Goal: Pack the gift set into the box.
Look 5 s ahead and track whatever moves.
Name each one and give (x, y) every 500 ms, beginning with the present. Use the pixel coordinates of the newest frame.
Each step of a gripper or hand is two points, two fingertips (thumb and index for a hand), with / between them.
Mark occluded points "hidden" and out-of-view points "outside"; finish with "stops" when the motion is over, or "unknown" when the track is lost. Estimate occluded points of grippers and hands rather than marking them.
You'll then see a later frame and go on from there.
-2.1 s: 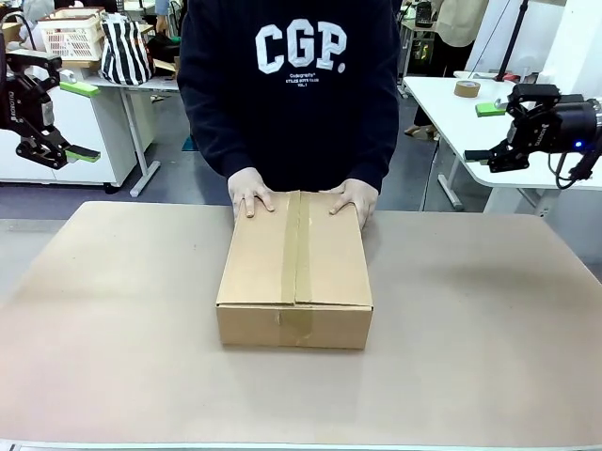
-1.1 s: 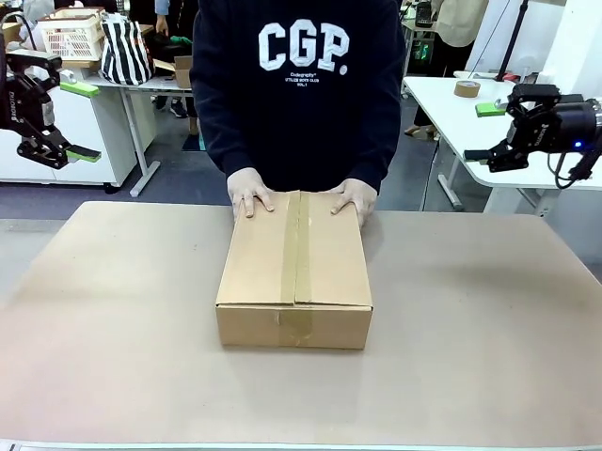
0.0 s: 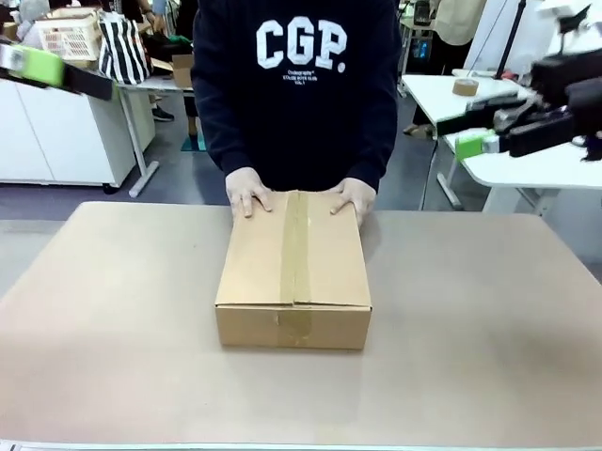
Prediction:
robot's left gripper: (67, 74)/(118, 89) (133, 167)/(170, 143) (193, 264)/(218, 228) (192, 257)/(217, 219) (241, 303)/(259, 257) (251, 303)/(264, 261) (263, 273)/(268, 235) (268, 279)/(272, 245) stops
robot's right gripper: (437, 135)/(456, 151) (409, 144)/(425, 163) (357, 207)/(360, 233) (350, 214)/(352, 241) (316, 235)/(321, 262) (325, 242)/(330, 268) stops

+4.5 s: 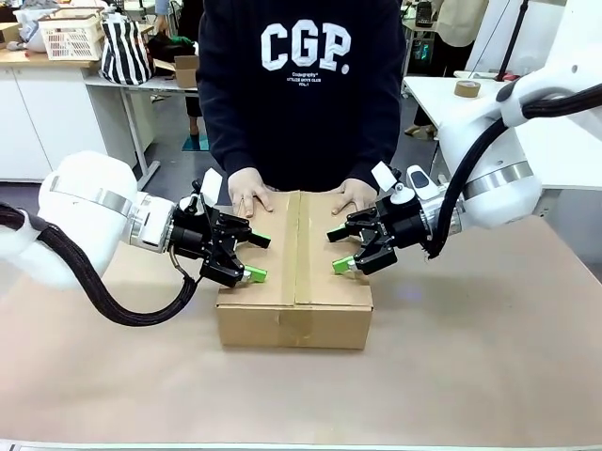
brown packing tape roll: (468, 88) (468, 88) (468, 88) (468, 88) (468, 88) (442, 97) (416, 106) (373, 114) (334, 119) (306, 136) (299, 167)
hand on the left: (271, 210)/(250, 215) outside outside (374, 203)/(368, 210) outside outside (388, 108)/(391, 115) (363, 97)/(366, 110) (334, 94)/(331, 109) (310, 120)/(315, 129) (305, 173)/(310, 183)
hand on the right: (324, 193)/(334, 212) outside outside outside (463, 80)/(473, 77) (435, 87)/(442, 94) (407, 93)/(410, 111) (373, 102)/(374, 116) (343, 108)/(342, 116) (314, 107)/(318, 123) (296, 136)/(313, 157)

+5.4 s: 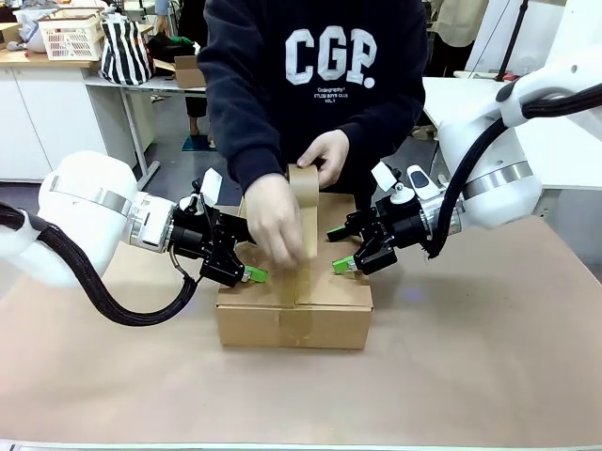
brown packing tape roll: (303, 188) (299, 220) (300, 222) (300, 221) (298, 222) (299, 206) (300, 188) (301, 176) stops
hand on the left: (300, 246)/(302, 259) (300, 318)/(297, 326) (300, 325)/(303, 333) (293, 328)/(300, 350) (298, 193)/(283, 233) (293, 187)/(284, 208) (295, 176)/(285, 190) (298, 167)/(287, 179) (297, 168)/(287, 179) (296, 170)/(287, 179) (296, 174)/(287, 182)
hand on the right: (300, 163)/(317, 178) (295, 198)/(312, 212) (297, 202)/(313, 216) (297, 200)/(313, 215) (297, 195)/(313, 210) (301, 185)/(313, 202) (300, 169)/(313, 183) (300, 157)/(313, 170) (299, 159)/(312, 172) (298, 162)/(310, 174) (297, 168)/(309, 178)

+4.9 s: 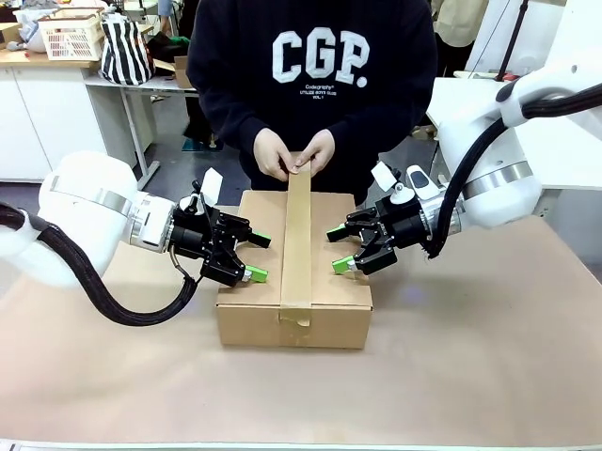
brown packing tape roll: (299, 176) (299, 188) (299, 194) (301, 192) (300, 188) (314, 185) (342, 181) (353, 179) (368, 177) (388, 182) (397, 201)
hand on the left: (295, 171)/(287, 179) (296, 185)/(286, 191) (296, 182)/(286, 189) (302, 186)/(304, 199) (302, 192)/(311, 205) (305, 194)/(317, 208) (313, 206)/(309, 215) (316, 225)/(308, 241) (316, 229)/(309, 249) (293, 214)/(286, 231) (239, 210)/(231, 220)
hand on the right: (297, 164)/(309, 175) (297, 179)/(309, 187) (296, 186)/(310, 192) (295, 184)/(310, 192) (288, 172)/(309, 186) (301, 165)/(324, 181) (327, 163)/(352, 177) (338, 163)/(363, 174) (353, 160)/(378, 170) (376, 165)/(398, 178) (391, 189)/(404, 204)

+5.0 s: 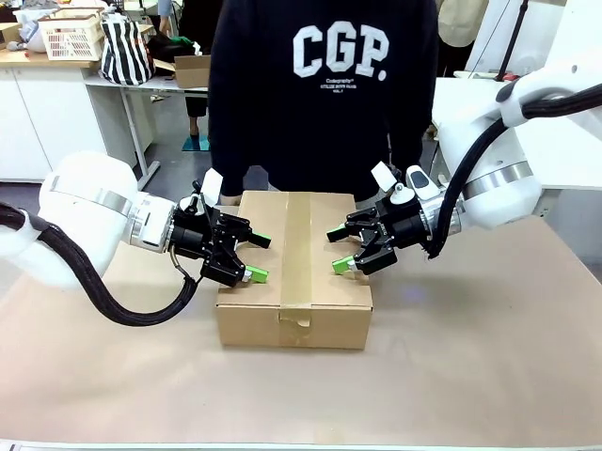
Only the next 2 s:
brown packing tape roll: (397, 201) (393, 204) (389, 206) (394, 213) hidden
hand on the right: (391, 189)/(404, 204) (387, 192)/(400, 207) (383, 195)/(396, 210) (387, 204)/(397, 216) (392, 211)/(402, 222)
robot's left gripper: (268, 278)/(272, 244) (268, 278)/(272, 244) (268, 278)/(272, 244) (249, 250)/(249, 235) (169, 222)/(162, 227)
robot's right gripper: (327, 241)/(332, 268) (327, 241)/(332, 268) (327, 241)/(332, 268) (342, 239)/(342, 248) (415, 218)/(407, 201)

